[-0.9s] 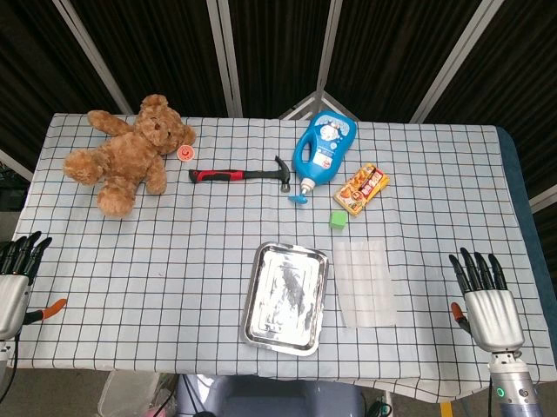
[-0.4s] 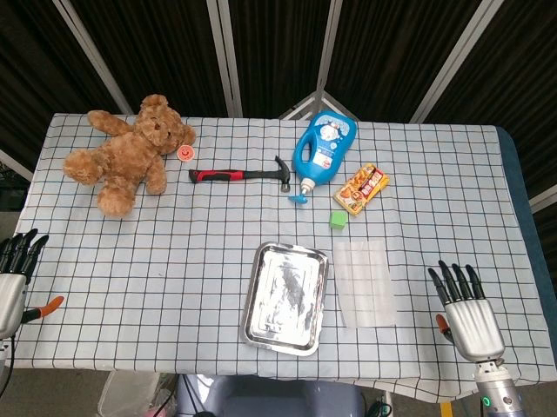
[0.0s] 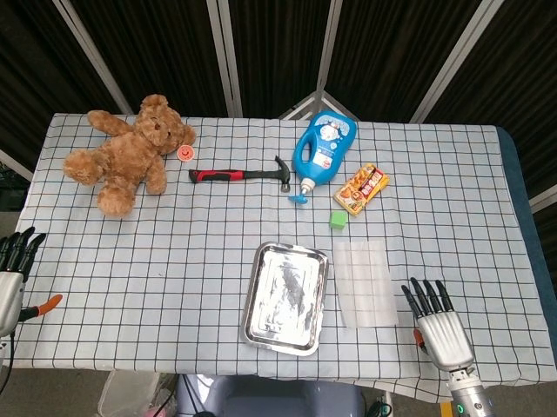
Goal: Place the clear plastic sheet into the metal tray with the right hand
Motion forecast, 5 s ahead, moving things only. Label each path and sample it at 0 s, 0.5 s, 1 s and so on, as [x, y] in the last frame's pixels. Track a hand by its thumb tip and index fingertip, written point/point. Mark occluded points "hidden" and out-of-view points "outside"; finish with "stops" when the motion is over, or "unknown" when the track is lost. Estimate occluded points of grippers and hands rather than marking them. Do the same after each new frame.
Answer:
clear plastic sheet: [364, 283] [364, 283] [364, 283] [363, 282] [361, 279] [359, 278] [344, 272] [320, 275] [304, 295] [305, 298] [292, 305]
right robot hand: [415, 330]/[403, 287] [399, 335]/[386, 294] [392, 331]/[381, 293] [387, 325]/[380, 300] [382, 318]/[380, 309] [378, 316]/[379, 311] [368, 300]/[369, 296] [347, 292]/[349, 288] [338, 308]/[339, 304] [335, 327]/[336, 322] [321, 337]/[322, 332]

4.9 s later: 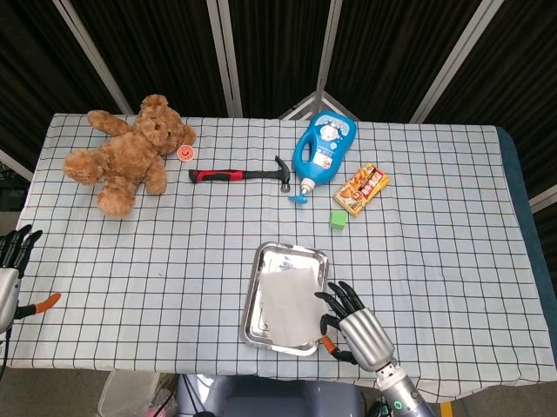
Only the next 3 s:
clear plastic sheet: [292, 307] [288, 299] [278, 301] [286, 299] [290, 297] [283, 296] [282, 296]
left robot hand: [60, 295]/[42, 231] [54, 291]/[33, 228] [51, 289]/[29, 227] [52, 290]/[30, 227] [53, 290]/[30, 227] [49, 288]/[25, 225] [49, 288]/[23, 225]
right robot hand: [322, 338]/[324, 333] [317, 331]/[317, 328] [303, 335]/[303, 331] [311, 334]/[311, 330] [315, 334]/[315, 330] [304, 337]/[297, 322] [311, 338]/[296, 308]

